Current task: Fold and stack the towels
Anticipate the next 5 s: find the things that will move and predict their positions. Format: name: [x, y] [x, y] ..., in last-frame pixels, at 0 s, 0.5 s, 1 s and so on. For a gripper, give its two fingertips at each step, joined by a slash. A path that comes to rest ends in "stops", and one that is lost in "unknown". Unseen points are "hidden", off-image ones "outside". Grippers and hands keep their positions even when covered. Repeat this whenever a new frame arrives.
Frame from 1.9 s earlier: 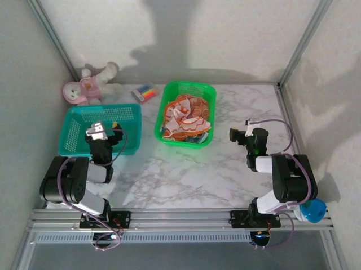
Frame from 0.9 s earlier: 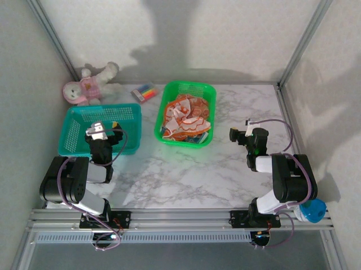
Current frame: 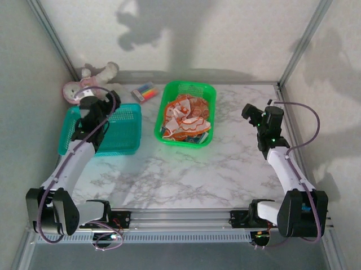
orange and white lion-print towel: [183, 120] [183, 120] [183, 120] [194, 121] [234, 117] [252, 114] [250, 107] [216, 89] [190, 118] [188, 145] [189, 146]
green plastic basket: [186, 114] [186, 114] [186, 114] [195, 114] [234, 112] [251, 111] stops
rust-orange patterned towel: [192, 110] [192, 110] [192, 110] [199, 110] [230, 109] [244, 108] [246, 108] stops
blue patterned towel: [185, 132] [185, 132] [185, 132] [195, 131] [240, 127] [260, 126] stops
robot's left gripper: [93, 104]/[111, 93] [130, 112]/[148, 106] [125, 114]/[143, 107] [122, 116]/[140, 109] [124, 115]/[142, 108] [124, 114]/[142, 106] [127, 110]/[145, 103] [123, 107]/[142, 100] [119, 107]/[138, 101] [145, 127]/[160, 124] [177, 144]/[186, 143]
robot's right gripper: [249, 107]/[267, 116] [208, 109]/[225, 112] [170, 121]/[182, 121] [197, 125]/[197, 125] [250, 124]/[250, 124] [263, 119]/[263, 119] [256, 90]/[256, 90] [223, 43]/[223, 43] [193, 112]/[194, 112] [202, 136]/[216, 138] [215, 136]/[227, 139]

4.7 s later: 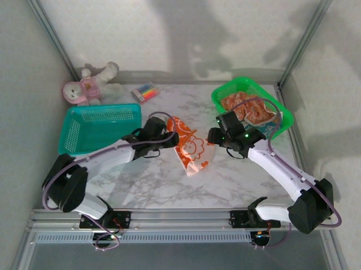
orange and white lion-print towel: [189, 146] [189, 146] [189, 146] [189, 146] [186, 142] [182, 140] [181, 143] [182, 145] stops
robot's left gripper: [164, 138]/[176, 137] [178, 145]/[187, 144] [180, 148]/[183, 147] [179, 149]/[184, 148] [181, 148]/[181, 148] [181, 114]/[181, 114] [178, 160]/[187, 162] [165, 159]/[173, 157] [168, 168]/[173, 167] [172, 169]/[173, 169] [167, 172]/[167, 172]
robot's right gripper: [212, 136]/[225, 139] [213, 136]/[224, 138] [200, 129]/[209, 130] [194, 128]/[201, 129] [197, 131]/[197, 131] [206, 111]/[206, 111] [209, 116]/[209, 116] [208, 124]/[210, 124] [206, 126]/[207, 126] [196, 127]/[197, 127] [177, 138]/[181, 137]

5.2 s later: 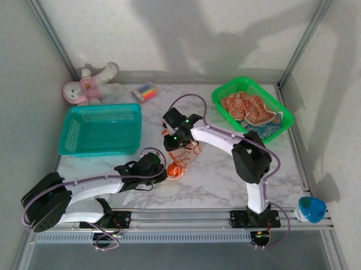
orange and white lion-print towel: [182, 147] [181, 147] [181, 147] [181, 146] [180, 130] [183, 94] [183, 84] [186, 100] [187, 120] [182, 122] [183, 128]
robot's left gripper: [165, 173]/[165, 173] [164, 174]/[164, 174] [164, 174]/[164, 174] [163, 172]/[163, 172] [158, 132]/[158, 132] [156, 57]/[156, 57] [153, 38]/[153, 38] [158, 55]/[158, 55] [159, 71]/[159, 71] [158, 71]/[158, 71] [160, 90]/[160, 90]
robot's right gripper: [169, 148]/[174, 146] [166, 155]/[172, 152] [170, 155]/[170, 155] [171, 143]/[171, 143] [196, 107]/[196, 107] [212, 59]/[212, 59] [215, 43]/[215, 43] [213, 59]/[213, 59] [217, 75]/[217, 75] [205, 71]/[205, 71] [202, 91]/[202, 91]

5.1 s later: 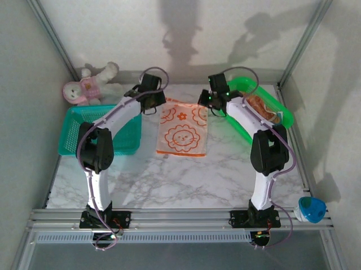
orange and white lion-print towel: [183, 129] [182, 130] [182, 132] [182, 134] [182, 136] [182, 137] [182, 138] [182, 138] stops
robot's left gripper: [160, 99]/[160, 99] [159, 118]/[159, 118] [157, 128]/[157, 128] [158, 134]/[158, 134] [159, 135]/[159, 135] [156, 135]/[156, 135] [156, 144]/[156, 144] [156, 148]/[156, 148] [157, 149]/[157, 149] [155, 149]/[155, 149] [155, 152]/[155, 152]
robot's right gripper: [203, 101]/[203, 101] [202, 122]/[202, 122] [201, 129]/[201, 129] [203, 134]/[203, 134] [203, 135]/[203, 135] [201, 139]/[201, 139] [201, 146]/[201, 146] [200, 151]/[200, 151] stops

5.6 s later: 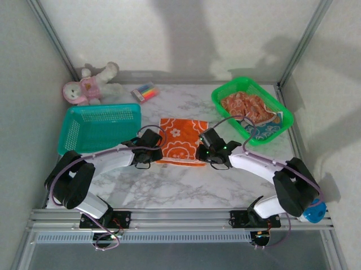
orange and white lion-print towel: [182, 142] [182, 142] [182, 142] [182, 142] [182, 143] [183, 146] [183, 147] [183, 148] stops
robot's left gripper: [151, 156]/[158, 154] [152, 152]/[159, 151] [152, 156]/[158, 154] [155, 155]/[156, 155] [155, 153]/[155, 153] [155, 158]/[155, 158] [156, 152]/[156, 152] [155, 158]/[155, 158] [157, 166]/[157, 166] [157, 164]/[157, 164] [158, 145]/[158, 145]
robot's right gripper: [199, 154]/[204, 155] [200, 151]/[205, 152] [201, 157]/[207, 159] [202, 159]/[204, 160] [204, 158]/[204, 158] [206, 162]/[206, 162] [207, 159]/[207, 159] [206, 163]/[206, 163] [206, 168]/[206, 168] [207, 167]/[207, 167] [208, 155]/[208, 155]

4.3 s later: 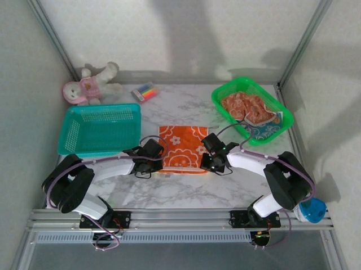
robot's left gripper: [157, 165]/[157, 165] [159, 149]/[159, 149] [156, 145]/[156, 145] [155, 155]/[155, 155] [157, 165]/[157, 165] [151, 169]/[160, 167] [155, 139]/[163, 137] [154, 128]/[161, 125] [155, 129]/[161, 127] [156, 129]/[160, 127] [160, 130]/[162, 129]
robot's right gripper: [206, 168]/[206, 168] [207, 157]/[207, 157] [209, 155]/[209, 155] [208, 160]/[208, 160] [208, 168]/[208, 168] [208, 169]/[215, 171] [206, 146]/[213, 148] [206, 127]/[212, 129] [205, 123]/[211, 125] [205, 124]/[211, 126] [200, 127]/[207, 129]

